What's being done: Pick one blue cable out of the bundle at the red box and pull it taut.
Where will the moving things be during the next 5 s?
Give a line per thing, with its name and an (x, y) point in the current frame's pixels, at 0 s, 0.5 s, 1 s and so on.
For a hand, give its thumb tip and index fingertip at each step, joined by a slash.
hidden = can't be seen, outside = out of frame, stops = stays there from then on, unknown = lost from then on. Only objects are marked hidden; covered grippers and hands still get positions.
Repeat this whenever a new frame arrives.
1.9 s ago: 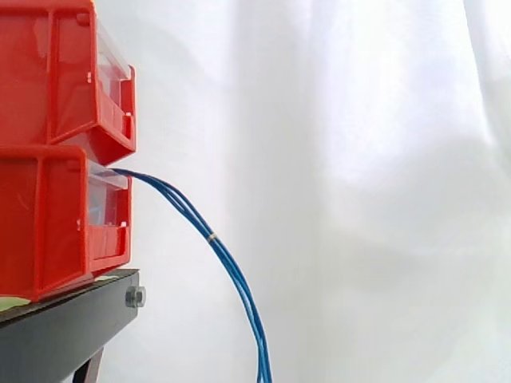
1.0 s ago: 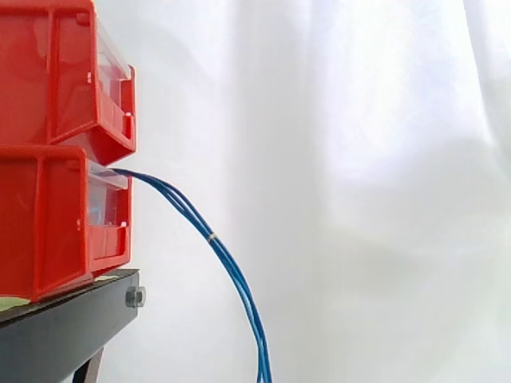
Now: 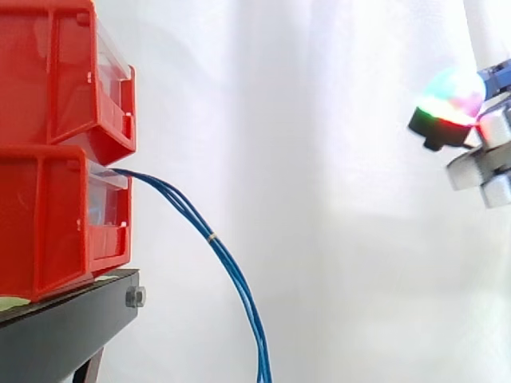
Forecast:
robot hand: (509, 28)/(443, 100) (501, 77)/(364, 144) (451, 140)/(300, 205) (411, 199)/(281, 259) (365, 240)/(247, 298) (315, 267)/(204, 326) (297, 263)/(206, 310) (282, 236)/(202, 289) (272, 249)/(211, 288) (274, 247)/(212, 289) (244, 234)/(204, 253)

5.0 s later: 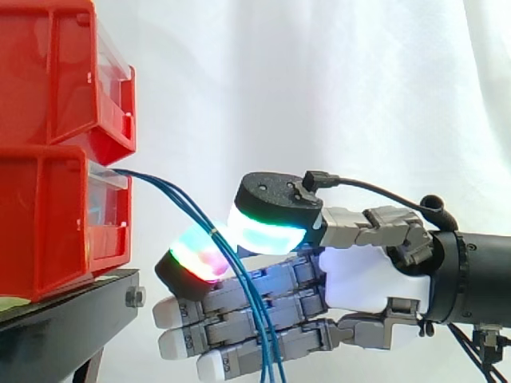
robot hand: (244, 234)/(204, 253) (257, 219)/(205, 260) (263, 242)/(210, 281) (263, 259)/(207, 297) (247, 239)/(194, 276) (236, 250)/(184, 282) (238, 234)/(189, 272) (240, 219)/(194, 263) (235, 233)/(196, 264) (233, 237)/(196, 263) (243, 224)/(195, 263)

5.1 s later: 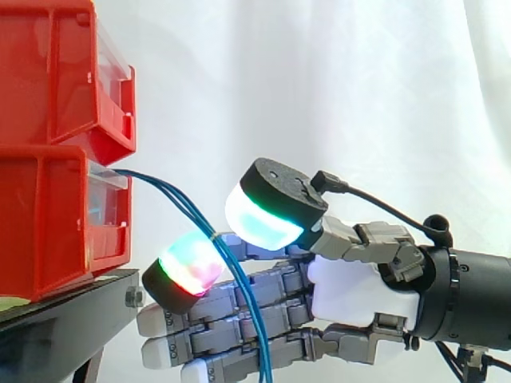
blue cable: (224, 246) (228, 243) (231, 237) (246, 232) (259, 224) (263, 222) (266, 220) (267, 220) (267, 222) (265, 222) (260, 223)
bundle of blue cables with yellow tie: (222, 247) (226, 244) (229, 238) (245, 233) (258, 225) (262, 222) (264, 221) (267, 221) (267, 223) (262, 223) (257, 226)
robot hand: (245, 220)/(194, 263) (239, 238)/(203, 256) (241, 237)/(207, 249) (268, 244)/(228, 250) (279, 218)/(243, 244) (271, 212)/(247, 241) (286, 223)/(247, 239) (262, 195)/(249, 238) (265, 200)/(251, 239) (272, 209)/(252, 238) (277, 219)/(252, 239)

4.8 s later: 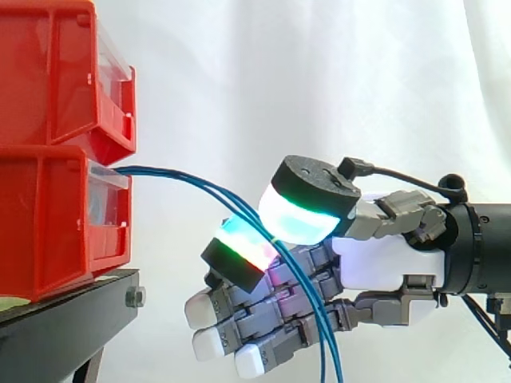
blue cable: (260, 223) (259, 223) (258, 224) (248, 231) (229, 242) (226, 244) (224, 245) (225, 244) (229, 243) (239, 235) (252, 225)
bundle of blue cables with yellow tie: (257, 226) (256, 226) (255, 226) (243, 235) (223, 246) (220, 247) (218, 248) (220, 248) (225, 245) (237, 236) (250, 226)
robot hand: (277, 219)/(252, 239) (276, 219)/(252, 239) (277, 221)/(251, 240) (274, 228)/(238, 243) (255, 222)/(210, 252) (244, 241)/(194, 281) (241, 255)/(191, 298) (246, 261)/(204, 295) (249, 261)/(210, 282) (261, 250)/(219, 259) (273, 230)/(230, 243)

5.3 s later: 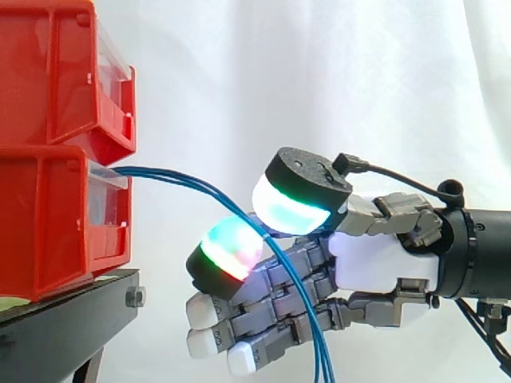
blue cable: (255, 225) (257, 224) (259, 223) (262, 223) (265, 223) (268, 218) (268, 215) (264, 217) (262, 217) (259, 217) (256, 216)
bundle of blue cables with yellow tie: (254, 226) (256, 225) (258, 224) (262, 224) (264, 224) (267, 220) (266, 217) (262, 218) (259, 219) (256, 219) (253, 219)
robot hand: (271, 208)/(235, 244) (273, 219)/(239, 243) (278, 219)/(242, 243) (261, 201)/(244, 243) (265, 205)/(249, 243) (269, 201)/(251, 234) (274, 201)/(251, 229) (279, 213)/(248, 230) (284, 226)/(245, 231) (282, 228)/(241, 231) (276, 222)/(237, 231)

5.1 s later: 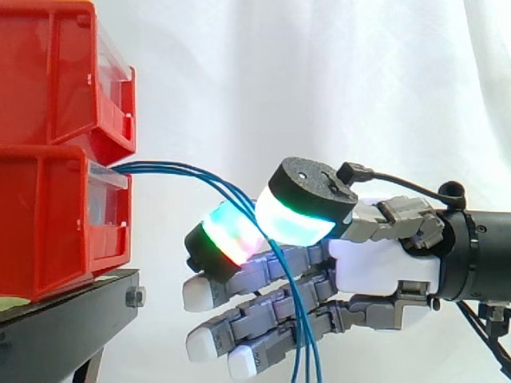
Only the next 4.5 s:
blue cable: (255, 216) (260, 213) (262, 213) (260, 216) (253, 221) (243, 228) (242, 234) (246, 231) (253, 233) (255, 232)
bundle of blue cables with yellow tie: (252, 219) (253, 219) (253, 221) (251, 223) (243, 228) (234, 235) (232, 241) (237, 242) (239, 241) (200, 252)
robot hand: (275, 221)/(236, 231) (276, 223)/(242, 230) (278, 228)/(243, 230) (278, 235)/(238, 230) (279, 254)/(226, 228) (285, 263)/(211, 228) (276, 235)/(213, 244) (265, 238)/(219, 244) (273, 245)/(226, 242) (275, 244)/(231, 242)

